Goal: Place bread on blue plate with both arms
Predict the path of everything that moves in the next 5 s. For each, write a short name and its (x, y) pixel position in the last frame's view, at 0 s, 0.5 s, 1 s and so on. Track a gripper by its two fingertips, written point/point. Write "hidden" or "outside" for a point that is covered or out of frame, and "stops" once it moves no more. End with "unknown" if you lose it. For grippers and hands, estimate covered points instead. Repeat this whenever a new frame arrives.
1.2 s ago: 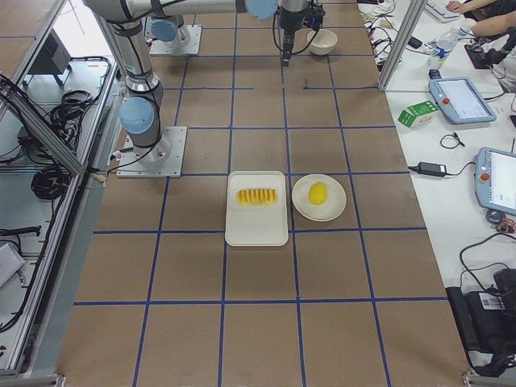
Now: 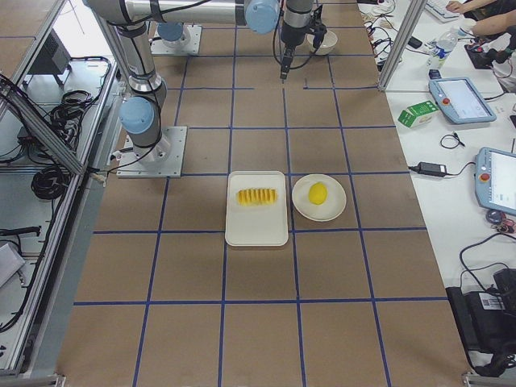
yellow ridged bread: (256, 196) (256, 196) (256, 196) (256, 196) (256, 196) (256, 196) (256, 195) (256, 195) (258, 189) (261, 181) (265, 172)
right gripper: (283, 81)/(284, 76) (277, 116)/(278, 110) (271, 150)/(272, 143) (265, 185)/(265, 177) (263, 193)/(264, 185) (261, 201)/(262, 192) (260, 204)/(261, 194) (260, 201)/(261, 193) (262, 195)/(263, 187) (266, 185)/(267, 178) (270, 175)/(271, 168)

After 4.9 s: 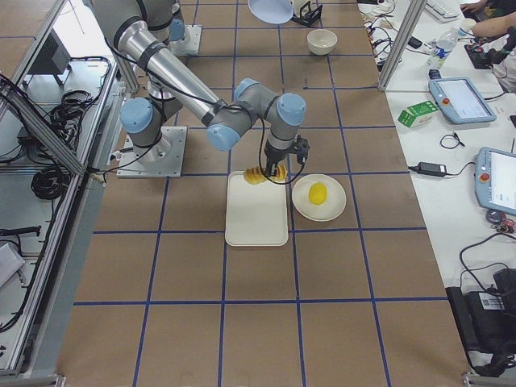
yellow ridged bread: (264, 173) (270, 158) (274, 127) (275, 102) (274, 88) (275, 82) stops
blue plate: (271, 8) (274, 42) (276, 70) (277, 82) stops
right gripper: (269, 177)/(270, 170) (275, 160)/(276, 154) (278, 130)/(279, 124) (278, 104)/(279, 98) (277, 90)/(278, 85) (277, 84)/(278, 79) (279, 84)/(280, 79) (281, 85)/(282, 79) (282, 84)/(283, 78) (283, 83)/(284, 77) (282, 79)/(282, 73)
left gripper: outside (273, 44)/(273, 40) (275, 59)/(275, 56) (275, 66)/(275, 62) (274, 57)/(274, 52) outside outside outside outside outside outside

